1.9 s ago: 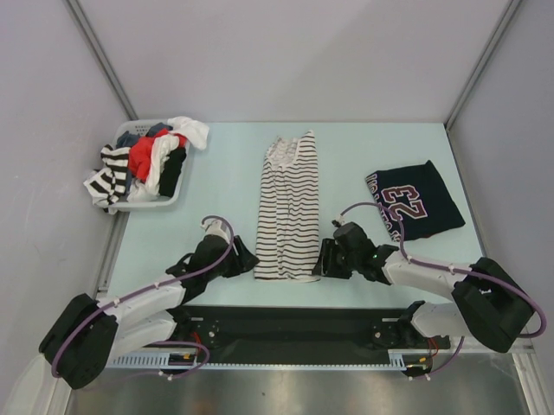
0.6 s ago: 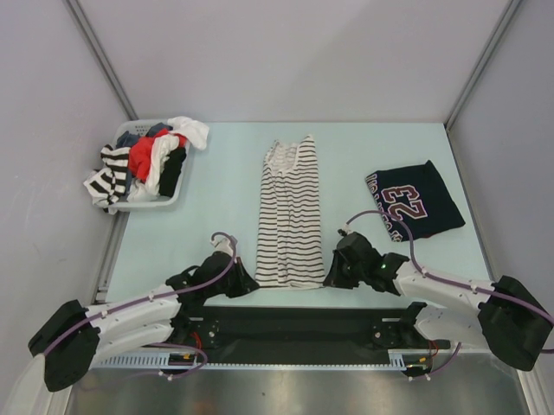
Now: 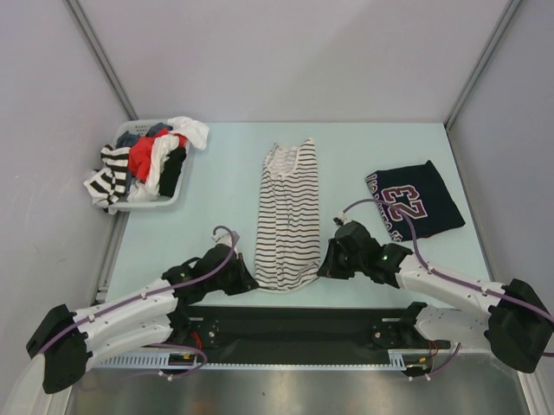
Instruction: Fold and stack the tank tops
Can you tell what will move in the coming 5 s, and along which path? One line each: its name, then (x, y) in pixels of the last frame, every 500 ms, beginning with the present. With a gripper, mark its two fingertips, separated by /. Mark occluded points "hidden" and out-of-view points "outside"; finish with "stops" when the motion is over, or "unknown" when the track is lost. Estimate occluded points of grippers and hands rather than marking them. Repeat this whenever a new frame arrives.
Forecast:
black-and-white striped tank top: (288, 219) (288, 207) (288, 199) (289, 195) (289, 191) stops
robot's left gripper: (257, 285)/(257, 285) (260, 260)/(260, 260) (257, 229)/(257, 229) (262, 202)/(262, 202) (262, 195)/(262, 195) (267, 186)/(267, 186) (259, 197)/(273, 193) (247, 192)/(269, 186) (272, 223)/(276, 222) (264, 230)/(267, 229) (245, 235)/(260, 231)
robot's right gripper: (319, 273)/(319, 273) (315, 247)/(315, 247) (315, 219)/(315, 219) (318, 196)/(318, 196) (316, 186)/(316, 186) (316, 181)/(316, 181) (312, 185)/(326, 189) (321, 191)/(323, 192) (310, 225)/(310, 225) (322, 228)/(322, 228) (315, 228)/(322, 231)

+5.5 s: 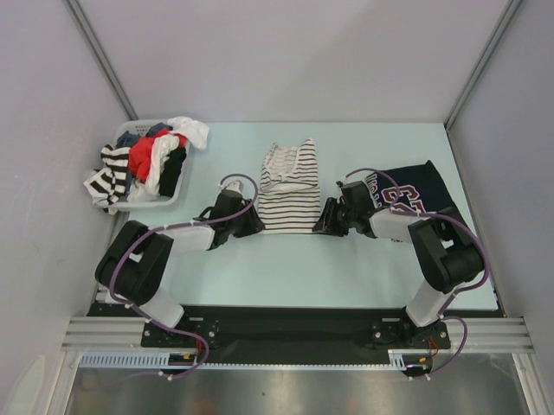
black-and-white striped tank top: (290, 190) (291, 190) (290, 202) (289, 214) (289, 223) (289, 225) (290, 218) (291, 217) (291, 215) (290, 212) (290, 209)
robot's left gripper: (254, 229)/(264, 226) (267, 227)/(267, 227) (262, 217)/(262, 217) (263, 258)/(263, 258) (257, 263)/(257, 263) (258, 254)/(258, 254) (257, 233)/(257, 233) (263, 221)/(263, 221) (262, 206)/(262, 206) (262, 198)/(262, 198) (264, 193)/(264, 193)
robot's right gripper: (314, 229)/(320, 231) (318, 230)/(318, 230) (318, 210)/(318, 210) (322, 245)/(322, 245) (325, 256)/(325, 256) (325, 245)/(325, 245) (324, 222)/(324, 222) (325, 206)/(325, 206) (322, 193)/(322, 193) (321, 187)/(321, 187) (320, 181)/(320, 181)

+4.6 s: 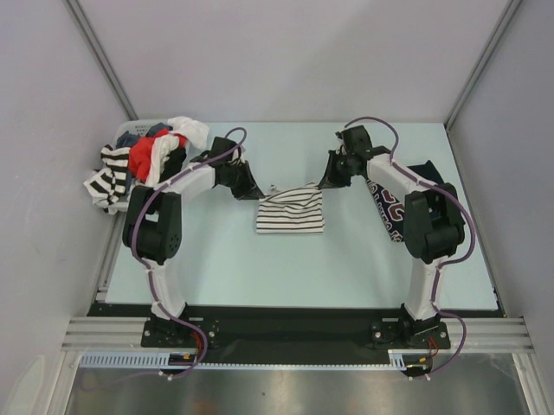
robot's left gripper: (263, 198)/(263, 197) (260, 195)/(266, 191) (240, 193)/(260, 183) (281, 198)/(281, 198) (279, 222)/(279, 222) (278, 227)/(278, 227) (272, 195)/(273, 194) (281, 190)/(281, 190) (262, 187)/(268, 184) (250, 198)/(266, 193) (252, 217)/(270, 212)
robot's right gripper: (321, 186)/(321, 186) (319, 179)/(321, 179) (322, 183)/(327, 185) (296, 191)/(296, 191) (281, 197)/(281, 197) (283, 183)/(283, 183) (287, 173)/(287, 173) (290, 220)/(290, 220) (301, 228)/(301, 228) (311, 203)/(323, 206) (315, 203)/(329, 206)

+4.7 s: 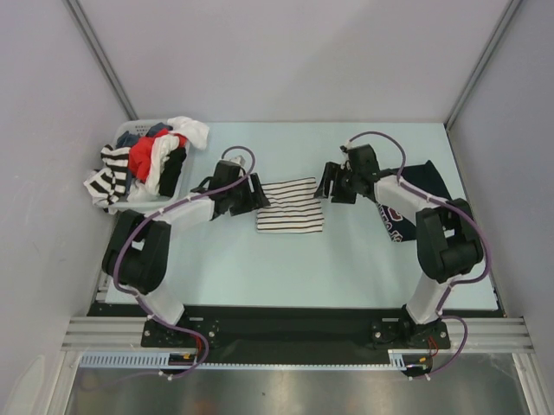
black-and-white striped tank top: (289, 207) (289, 206) (292, 205) (306, 205) (331, 196) (362, 178) (393, 180) (410, 180) (412, 186) (412, 190) (412, 191)
robot's left gripper: (251, 209)/(269, 204) (255, 215)/(270, 211) (266, 210)/(266, 210) (282, 208)/(282, 208) (322, 187)/(322, 187) (351, 169)/(351, 169) (392, 161)/(392, 161) (400, 158)/(400, 158) (400, 168)/(400, 168) (398, 170)/(398, 170) (396, 171)/(396, 171)
robot's right gripper: (315, 197)/(331, 200) (313, 202)/(324, 205) (313, 205)/(313, 205) (326, 205)/(326, 205) (348, 193)/(348, 193) (377, 181)/(377, 181) (414, 189)/(414, 189) (417, 194)/(417, 194) (421, 203)/(421, 203) (421, 210)/(421, 210) (423, 208)/(423, 208)

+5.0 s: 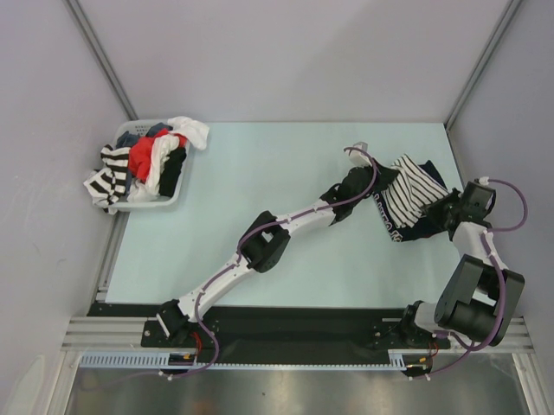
robot's left gripper: (396, 171)/(396, 171) (373, 172)/(391, 167) (348, 133)/(373, 129) (312, 167)/(338, 167) (287, 188)/(313, 190) (279, 198)/(305, 200) (276, 200)/(302, 203) (274, 203)/(300, 205) (270, 204)/(297, 207) (265, 207)/(292, 210) (264, 208)/(291, 210)
robot's right gripper: (423, 208)/(423, 208) (417, 223)/(420, 229) (431, 217)/(436, 227) (400, 177)/(404, 181) (384, 170)/(393, 180) (384, 172)/(393, 182) (385, 176)/(385, 176) (378, 169)/(380, 174) (387, 157)/(391, 165) (391, 174)/(391, 174) (384, 181)/(384, 181)

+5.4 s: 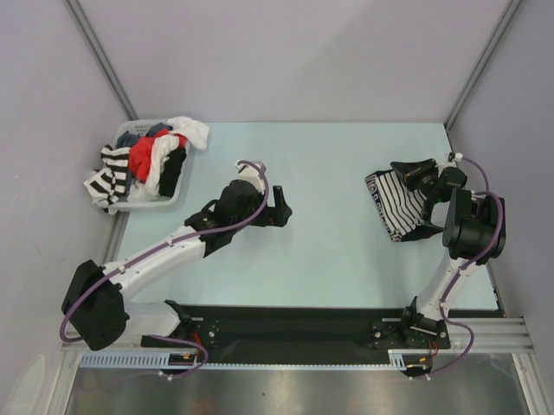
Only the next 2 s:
robot's left gripper: (262, 208)/(290, 210) (257, 209)/(286, 211) (229, 209)/(259, 208) (212, 231)/(240, 230) (208, 233)/(235, 233)
robot's right gripper: (393, 163)/(393, 163) (391, 165)/(391, 165) (394, 137)/(403, 153) (345, 203)/(365, 208) (353, 219)/(376, 224)

